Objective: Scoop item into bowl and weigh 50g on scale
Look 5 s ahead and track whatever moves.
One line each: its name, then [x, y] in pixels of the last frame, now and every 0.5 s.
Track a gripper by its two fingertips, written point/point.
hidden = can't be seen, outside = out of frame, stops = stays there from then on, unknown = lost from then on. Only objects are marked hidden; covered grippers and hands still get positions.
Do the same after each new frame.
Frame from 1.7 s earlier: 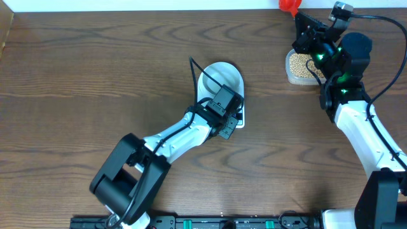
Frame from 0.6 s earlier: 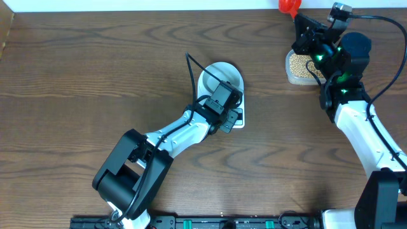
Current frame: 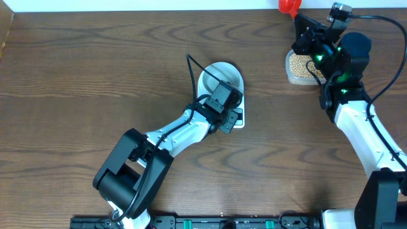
red measuring scoop: [291, 5] [291, 5] [291, 4] hidden hidden hidden [279, 6] [280, 18] [280, 31] [291, 33] [295, 31]
robot's left gripper: [226, 115]/[227, 116] [226, 117]/[226, 117] [210, 100]/[225, 107] [191, 98]/[219, 111] [191, 98]/[219, 111] [191, 98]/[219, 111] [188, 106]/[213, 122] [181, 103]/[203, 124] [179, 96]/[199, 121] [173, 93]/[194, 117] [173, 92]/[194, 116]
robot's right gripper: [297, 17]/[297, 17] [297, 17]/[297, 17] [298, 15]/[298, 15] outside outside outside [273, 16]/[273, 16] [279, 29]/[279, 29] [290, 42]/[290, 42] [303, 45]/[303, 45] [307, 42]/[307, 42]

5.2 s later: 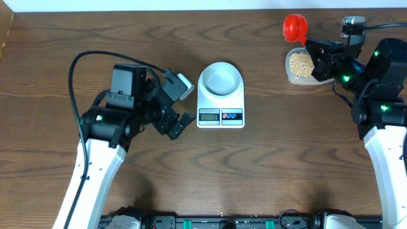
red measuring scoop: [296, 31] [296, 30] [297, 31] [301, 36] [310, 33] [318, 38] [327, 51] hidden hidden hidden hidden
robot's left gripper: [172, 91]/[194, 117] [164, 95]/[185, 121] stops
robot's right gripper: [307, 42]/[307, 42] [307, 42]/[307, 42] [307, 42]/[307, 42] [311, 47]/[311, 47] [320, 41]/[320, 41] [319, 54]/[319, 54] [330, 59]/[330, 59] [328, 63]/[328, 63] [320, 68]/[320, 68] stops

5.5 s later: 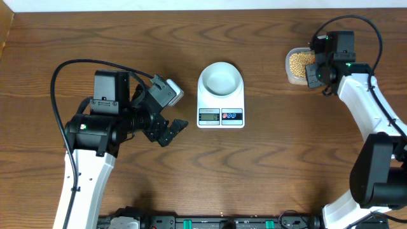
robot's right gripper: [317, 72]/[317, 72] [317, 74]/[317, 74] [313, 77]/[313, 77] [319, 76]/[319, 76] [315, 76]/[315, 76] [318, 77]/[318, 77] [322, 78]/[322, 78] [322, 78]/[322, 78] [331, 78]/[331, 78] [337, 76]/[337, 76] [337, 74]/[337, 74]

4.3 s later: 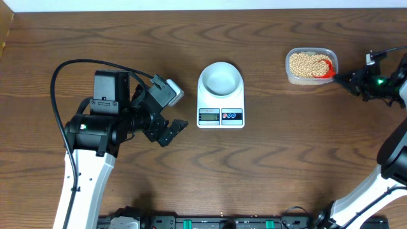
red measuring scoop: [324, 69] [324, 67] [324, 65] [325, 63] [325, 58] [298, 58] [266, 60] [242, 64] [233, 67] [232, 68] [230, 69]
robot's right gripper: [335, 77]/[335, 77] [337, 74]/[337, 74] [337, 73]/[337, 73] [338, 71]/[338, 71] [339, 68]/[339, 68] [312, 65]/[312, 65] [279, 65]/[279, 65] [256, 68]/[256, 68] [248, 72]/[248, 72] [247, 73]/[247, 73] [243, 75]/[243, 75]

